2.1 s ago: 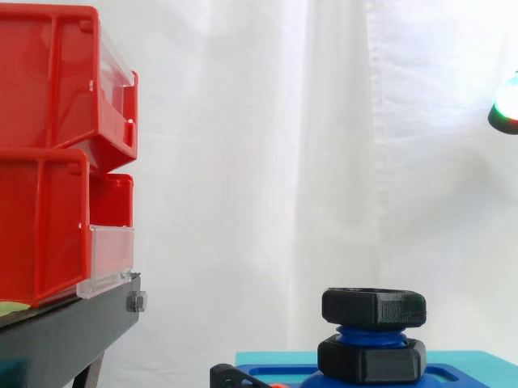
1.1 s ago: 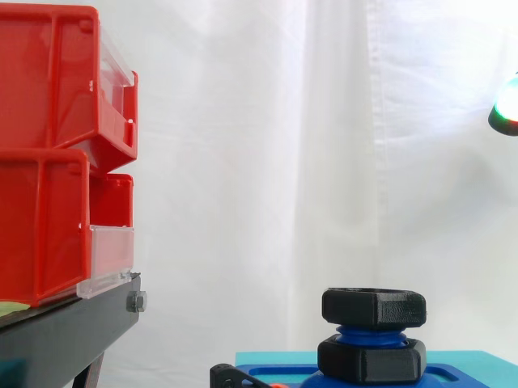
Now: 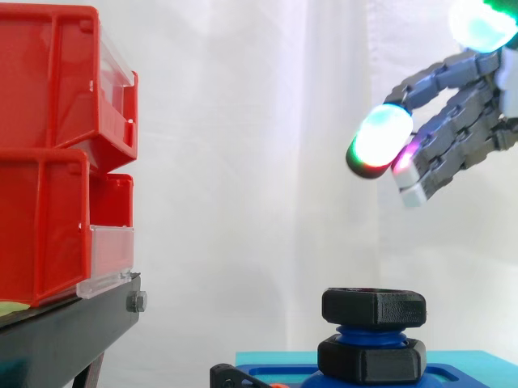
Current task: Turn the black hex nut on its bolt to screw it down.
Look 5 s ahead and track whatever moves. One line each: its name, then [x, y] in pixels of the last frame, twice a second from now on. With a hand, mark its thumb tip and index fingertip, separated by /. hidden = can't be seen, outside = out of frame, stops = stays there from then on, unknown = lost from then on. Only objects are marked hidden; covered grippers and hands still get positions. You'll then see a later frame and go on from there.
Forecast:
five-fingered robot hand: [458, 23]/[367, 165] [442, 34]/[329, 188] [414, 84]/[295, 224] [386, 133]/[261, 261] [361, 175]/[240, 295] [342, 204]/[236, 325] [338, 172]/[228, 301] [363, 205]/[248, 330] [388, 221]/[248, 330] [401, 221]/[249, 327] [406, 231]/[274, 327]

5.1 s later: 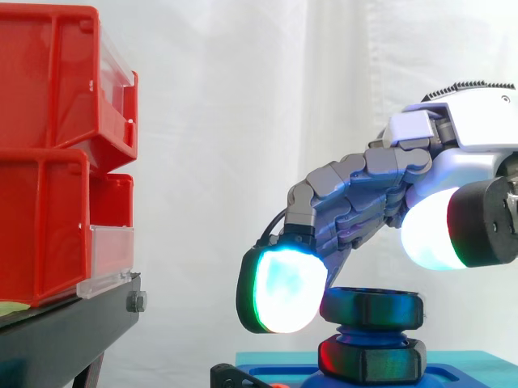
five-fingered robot hand: [407, 234]/[278, 327] [407, 236]/[290, 323] [408, 239]/[301, 319] [401, 221]/[295, 297] [406, 179]/[278, 290] [440, 209]/[279, 305] [448, 250]/[283, 322] [431, 265]/[283, 338] [422, 260]/[288, 339] [421, 247]/[305, 331] [416, 224]/[293, 305]

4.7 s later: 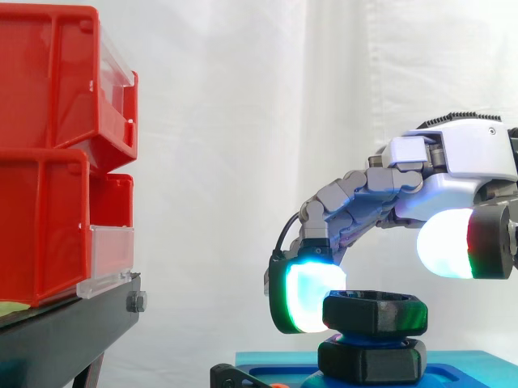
five-fingered robot hand: [422, 243]/[314, 327] [412, 211]/[279, 291] [412, 194]/[261, 281] [424, 201]/[275, 307] [428, 212]/[286, 321] [426, 222]/[283, 332] [424, 232]/[281, 344] [421, 235]/[289, 339] [417, 236]/[301, 331] [410, 216]/[289, 305] [412, 208]/[268, 306]

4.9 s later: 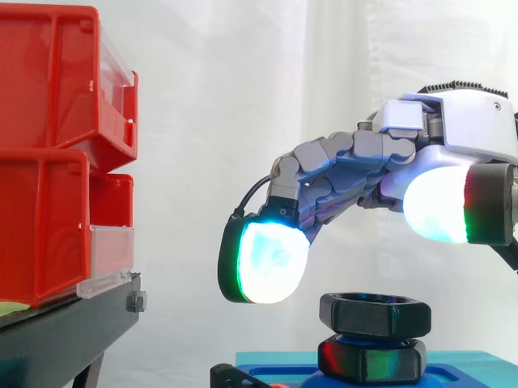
five-fingered robot hand: [409, 203]/[264, 298] [423, 227]/[283, 337] [421, 233]/[287, 336] [418, 238]/[291, 334] [416, 232]/[296, 320] [413, 229]/[288, 310] [397, 259]/[245, 341] [391, 248]/[257, 341] [410, 270]/[277, 367] [428, 288]/[295, 386] [414, 256]/[280, 363]

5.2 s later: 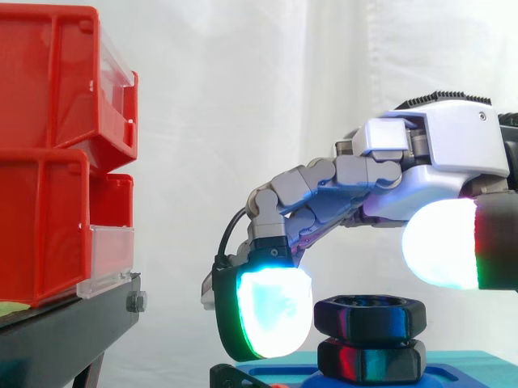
five-fingered robot hand: [408, 243]/[274, 352] [408, 266]/[289, 373] [415, 284]/[298, 378] [389, 229]/[279, 319] [382, 206]/[260, 304] [389, 230]/[272, 351] [384, 236]/[288, 357] [388, 238]/[298, 351] [392, 241]/[309, 345] [379, 205]/[288, 303] [380, 191]/[273, 296]

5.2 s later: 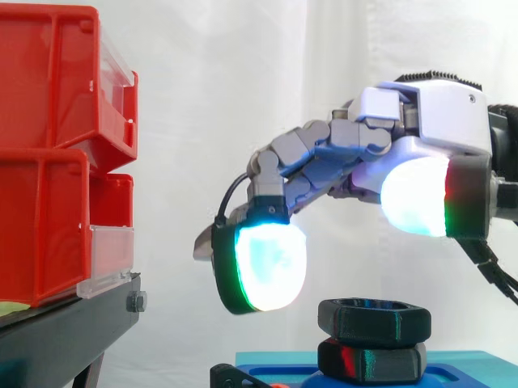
five-fingered robot hand: [386, 195]/[270, 306] [392, 201]/[278, 314] [386, 207]/[261, 320] [392, 227]/[246, 331] [387, 236]/[257, 335] [383, 244]/[269, 339] [385, 260]/[281, 355] [392, 270]/[290, 366] [398, 270]/[288, 364] [387, 231]/[238, 311] [424, 221]/[224, 311]

